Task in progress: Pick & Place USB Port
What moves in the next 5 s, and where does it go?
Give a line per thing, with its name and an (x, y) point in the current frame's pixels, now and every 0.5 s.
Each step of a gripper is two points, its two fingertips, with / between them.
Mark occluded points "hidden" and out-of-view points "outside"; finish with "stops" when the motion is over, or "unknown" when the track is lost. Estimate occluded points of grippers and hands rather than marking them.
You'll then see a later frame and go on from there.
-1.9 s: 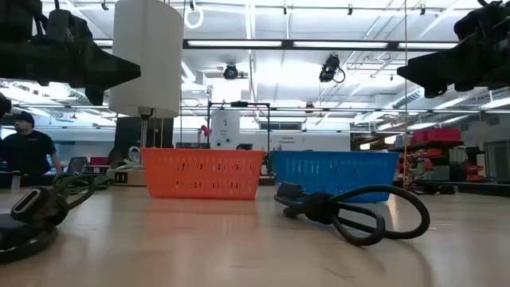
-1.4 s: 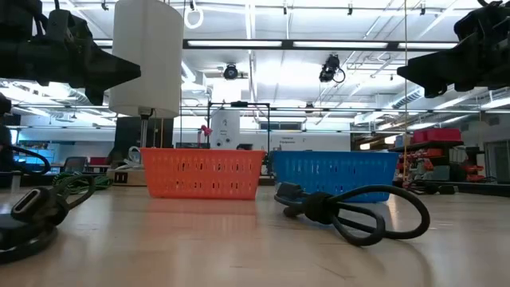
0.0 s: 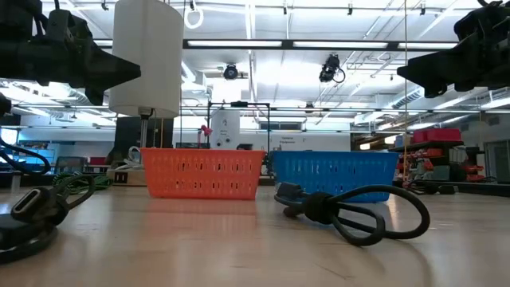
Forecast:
robot's left gripper: (141, 74)/(140, 70) (141, 77)/(140, 72) (140, 80)/(137, 76) (137, 83)/(134, 79) (137, 83)/(134, 79) (139, 81)/(137, 76) (144, 80)/(144, 76) (143, 80)/(144, 76) (143, 81)/(144, 77) (143, 83)/(144, 78) (143, 85)/(143, 81)
robot's right gripper: (407, 66)/(397, 74) (407, 66)/(397, 74) (407, 66)/(397, 74) (407, 66)/(397, 74) (403, 70)/(395, 72) (399, 42)/(401, 52) (410, 74)/(422, 77) (408, 134)/(422, 135) (402, 166)/(422, 166) (396, 178)/(420, 176) (403, 192)/(421, 190)

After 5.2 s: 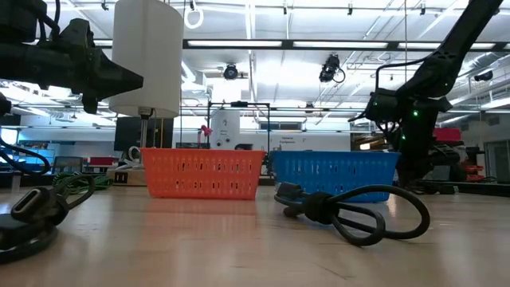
purple bundled cable: hidden (398, 175) (349, 110) (316, 16) (290, 1) (274, 1) (271, 2) (253, 11) (211, 43) (197, 85) (202, 113)
robot's left gripper: (143, 86)/(143, 82) (143, 85)/(143, 81) (144, 78)/(144, 73) (139, 40)/(137, 33) (162, 15)/outside outside outside outside (215, 50)/(215, 48) (206, 91)/(206, 90) (201, 122)/(201, 120)
robot's right gripper: (411, 192)/(413, 191) (402, 182)/(403, 182) (348, 114)/(348, 115) (323, 19)/(322, 20) outside outside outside outside/(262, 2) (263, 4)/(264, 10) stops

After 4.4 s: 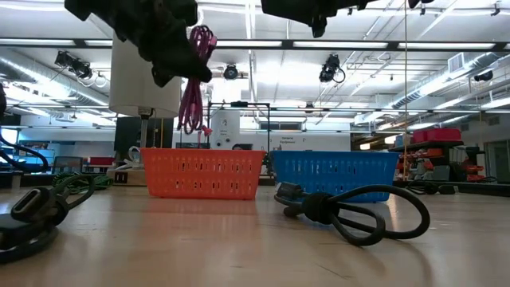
purple bundled cable: (196, 80) (201, 108) (205, 136) (218, 166) stops
black cable with red strap: hidden hidden hidden hidden hidden hidden hidden hidden hidden (246, 106) (242, 41)
robot's left gripper: (210, 80)/(210, 79) (202, 117)/(202, 115) (199, 131)/(200, 127) (209, 126)/(212, 119) (207, 138)/(213, 136) (202, 148)/(210, 143) (203, 176)/(212, 174) (204, 181)/(213, 180) (210, 183)/(211, 183) (252, 107)/(253, 105) (231, 36)/(232, 34)
robot's right gripper: (262, 4)/(264, 10) (262, 4)/(263, 9) (262, 5)/(264, 10) (262, 5)/(264, 10) (262, 5)/(264, 10) (262, 5)/(263, 10) (262, 5)/(264, 10) (262, 5)/(264, 10) (262, 5)/(264, 10) (264, 20)/(265, 24) (265, 23)/(267, 28)

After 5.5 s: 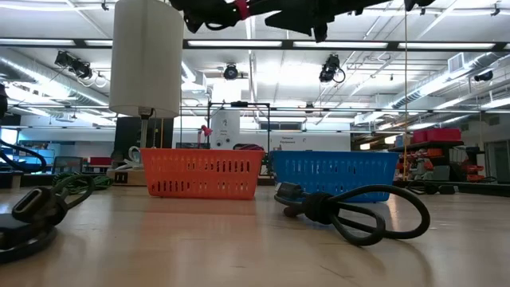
black cable with red strap: (241, 11) (247, 20) (254, 35) (299, 76) (317, 109) (308, 133) hidden hidden hidden hidden hidden
robot's left gripper: (236, 23)/(236, 19) (242, 28)/(242, 24) (244, 35)/(244, 26) (229, 46)/(229, 39) (226, 49)/(225, 43) stops
robot's right gripper: (260, 7)/(266, 22) outside/(264, 16) (263, 14)/(264, 17) (304, 59)/(305, 62) (319, 80)/(320, 83) (305, 111)/(306, 113) (299, 120)/(305, 126) (303, 130)/(314, 130) (331, 158)/(344, 156) (335, 172)/(348, 167) (342, 192)/(351, 188)

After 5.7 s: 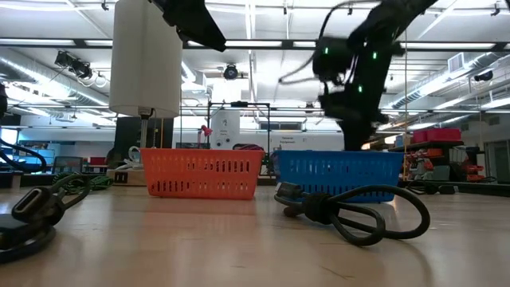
black bundled USB cable: hidden hidden (339, 98) (335, 104) (299, 134) (296, 147) (293, 157) stops
black looped cable with black strap: (430, 188) (430, 188) (430, 188) (430, 188) (430, 188) (430, 188) (430, 188) (430, 188) (430, 188) (430, 188) (416, 166)
robot's right gripper: (348, 156)/(348, 156) (340, 102)/(340, 103) (321, 102)/(321, 102) (319, 107)/(319, 107) (317, 105)/(319, 109) (317, 105)/(319, 109) (378, 138)/(380, 134) (425, 171)/(428, 161) (420, 187)/(423, 172) (421, 198)/(422, 193) (405, 176)/(405, 176)

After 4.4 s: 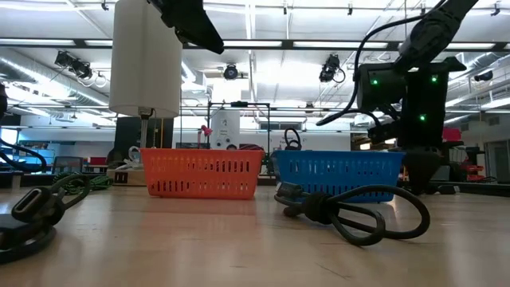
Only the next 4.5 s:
black looped cable with black strap: (430, 188) (420, 171) (403, 146) (373, 100) (354, 91) (340, 111) (319, 128) (299, 146) (293, 151) (293, 151)
robot's left gripper: (223, 52)/(222, 46) (223, 52)/(222, 46) (223, 52)/(222, 46) (223, 52)/(222, 46) (222, 53)/(222, 46) (222, 53)/(223, 46) (221, 53)/(222, 45) (210, 63)/(211, 55) stops
robot's right gripper: (420, 199)/(422, 189) (413, 185)/(413, 184) (380, 137)/(380, 137) (341, 62)/(341, 62) (332, 51)/(332, 51) (331, 70)/(331, 71) (322, 70)/(324, 76) (466, 74)/(466, 86) outside outside

